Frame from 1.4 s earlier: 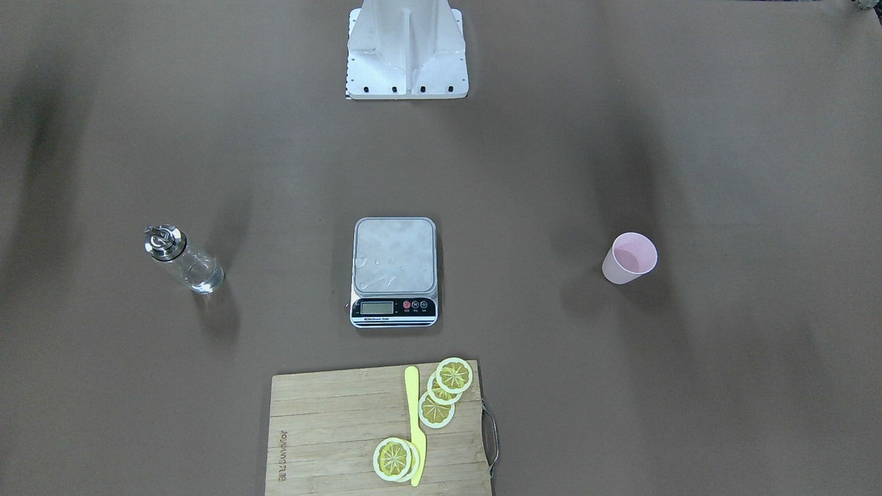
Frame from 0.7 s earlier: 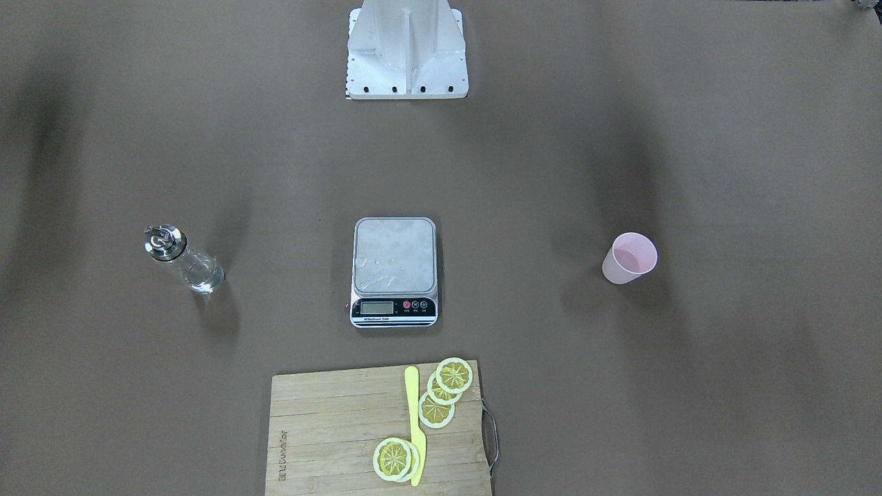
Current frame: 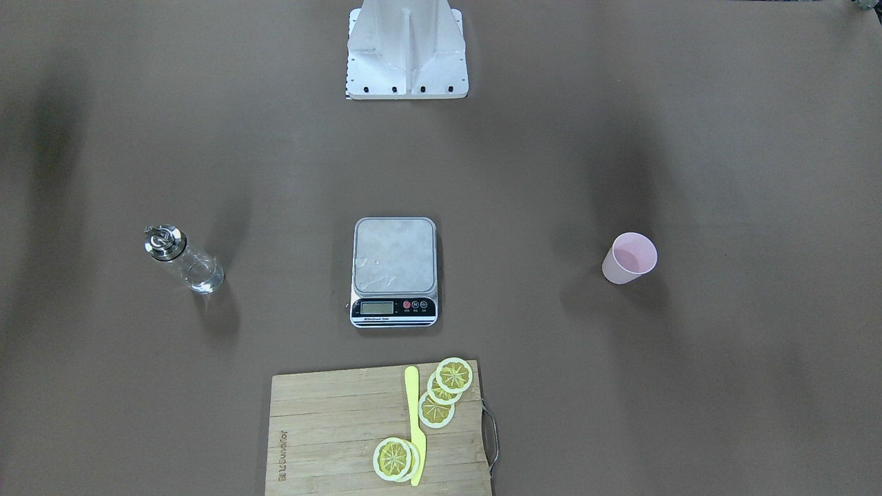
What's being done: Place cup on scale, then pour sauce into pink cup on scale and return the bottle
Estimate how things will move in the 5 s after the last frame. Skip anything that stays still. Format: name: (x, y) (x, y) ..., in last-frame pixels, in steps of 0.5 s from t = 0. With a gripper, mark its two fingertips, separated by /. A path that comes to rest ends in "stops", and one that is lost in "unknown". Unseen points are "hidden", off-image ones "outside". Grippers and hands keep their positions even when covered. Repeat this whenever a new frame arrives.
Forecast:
pink cup: (628, 258) (628, 258) (628, 258) (628, 258) (628, 258) (628, 258) (626, 258) (612, 260) (598, 263) (566, 262) (501, 257)
robot's left gripper: outside outside outside/(830, 221) (769, 254)/(717, 236) (708, 260)/(664, 253) (686, 268)/(649, 262) (670, 269)/(640, 263) (641, 263)/(640, 263) (631, 261)/(630, 261) (593, 274)/(591, 274) (521, 263)/(519, 263)

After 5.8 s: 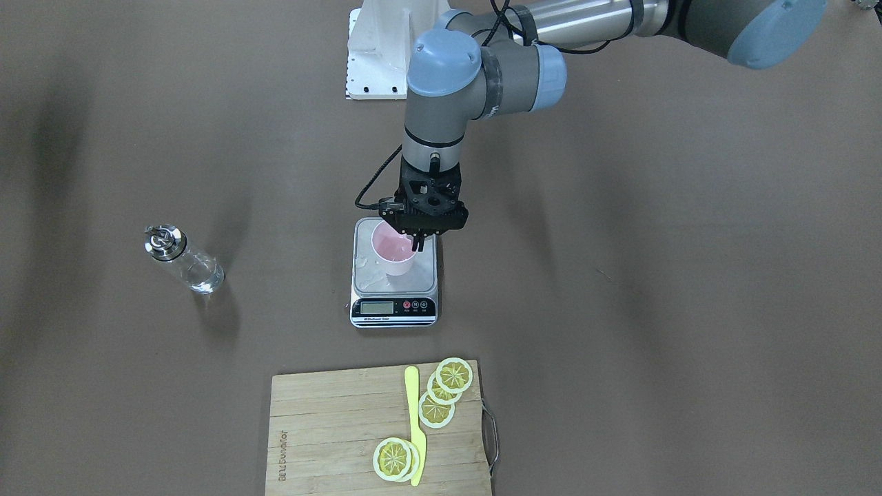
robot's left gripper: (418, 249)/(416, 249) (414, 249)/(412, 249) (417, 250)/(415, 250) (418, 251)/(417, 251) (419, 250)/(413, 250) (439, 240)/(389, 236) (512, 215)/(453, 207) (713, 234)/(648, 222) outside/(828, 221) outside outside
robot's right gripper: outside outside outside outside outside outside outside outside outside outside (27, 188)/outside

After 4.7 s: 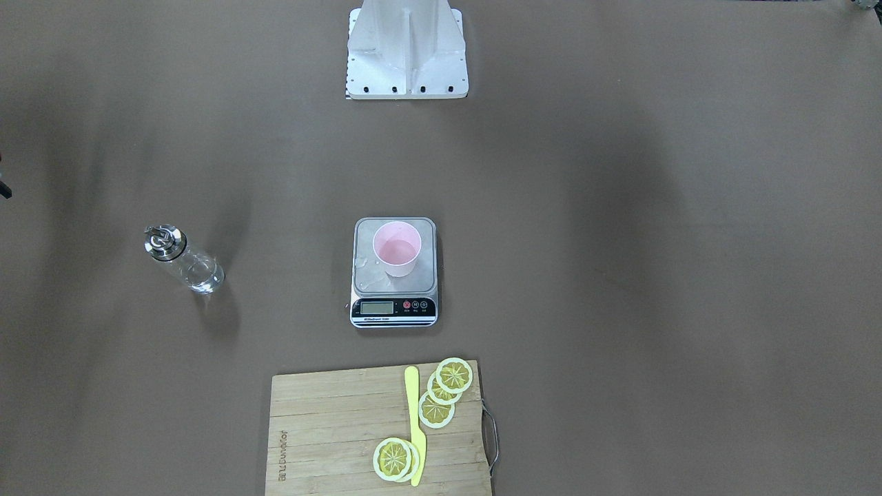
robot's right gripper: (0, 196)/outside (45, 187)/outside (104, 192)/(62, 234) (163, 221)/(122, 259) (186, 238)/(146, 277) (192, 241)/(153, 279) (199, 243)/(161, 281) (203, 245)/(165, 283) (208, 246)/(170, 285) (212, 247)/(175, 285) (213, 251)/(182, 284)

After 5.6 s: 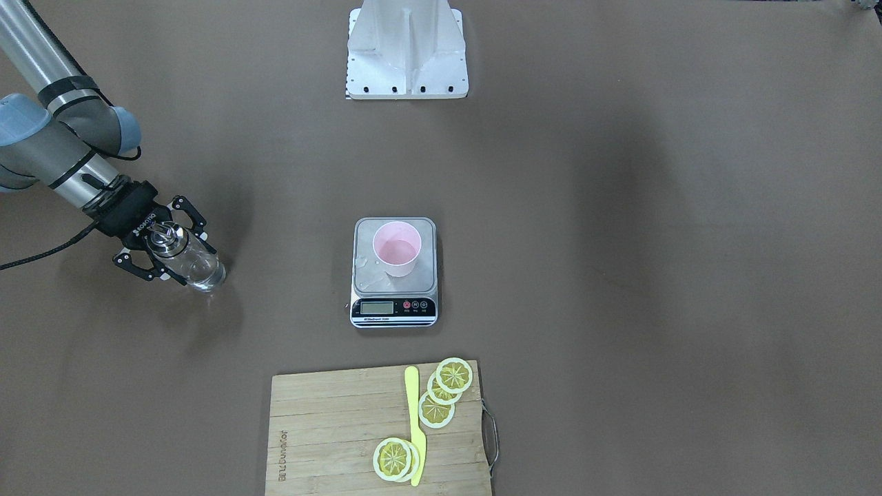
clear glass bottle with metal spout: (187, 258) (178, 262) (169, 266) (163, 272) (175, 270) (206, 257) (237, 243) (244, 234) (258, 229) (273, 225) (288, 222)
robot's right gripper: (212, 255)/(186, 282) (206, 256)/(180, 284) (198, 256)/(172, 285) (188, 272)/(158, 299) (207, 265)/(175, 291) (236, 254)/(204, 276) (247, 245)/(216, 265) (241, 234)/(211, 253) (251, 223)/(224, 241) (263, 213)/(239, 231) (278, 220)/(256, 238)

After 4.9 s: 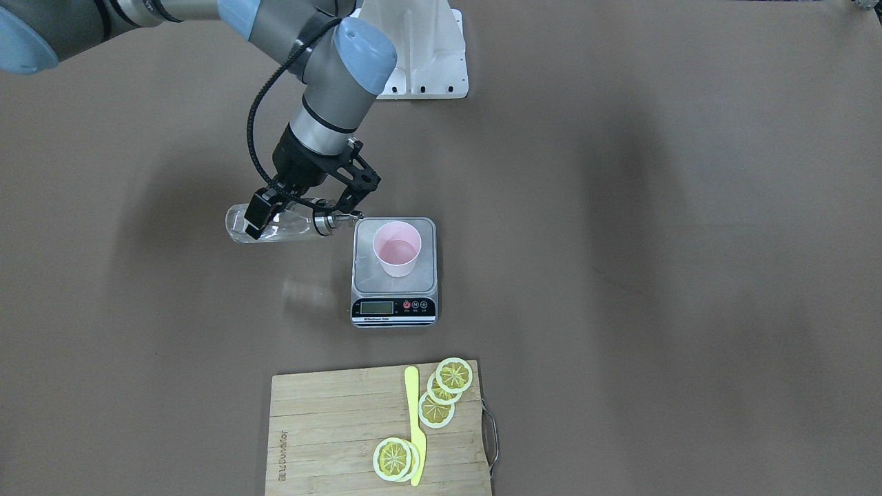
clear glass bottle with metal spout: (285, 222) (294, 223) (297, 218) (295, 210) (295, 207) (296, 205) (306, 210) (299, 217) (277, 223) (254, 228) (221, 225)
robot's right gripper: (276, 219)/(254, 237) (284, 219)/(264, 237) (271, 210)/(256, 228) (271, 202)/(258, 219) (270, 198)/(258, 216) (271, 195)/(259, 213) (279, 199)/(267, 216) (293, 217)/(280, 235) (264, 224)/(245, 241) (248, 228)/(223, 249) (224, 239)/(195, 263)

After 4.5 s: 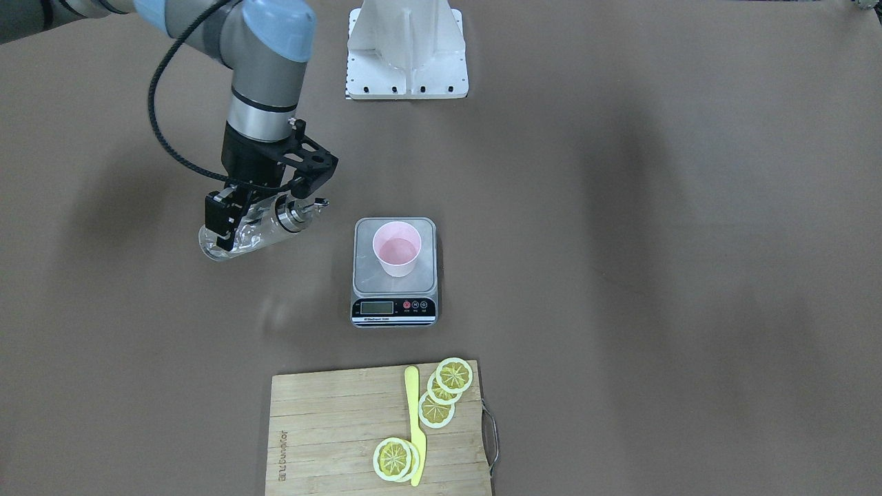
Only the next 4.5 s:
clear glass bottle with metal spout: (258, 229) (224, 225) (191, 222) (167, 226) (155, 239) (142, 251) (135, 258) stops
robot's right gripper: (250, 227)/(225, 247) (226, 238)/(197, 263) (200, 229)/(170, 257) (187, 227)/(157, 256) (175, 249)/(146, 278) (165, 255)/(137, 283) (159, 259)/(131, 286) (159, 259)/(132, 287) (161, 259)/(134, 288) (165, 252)/(126, 292)

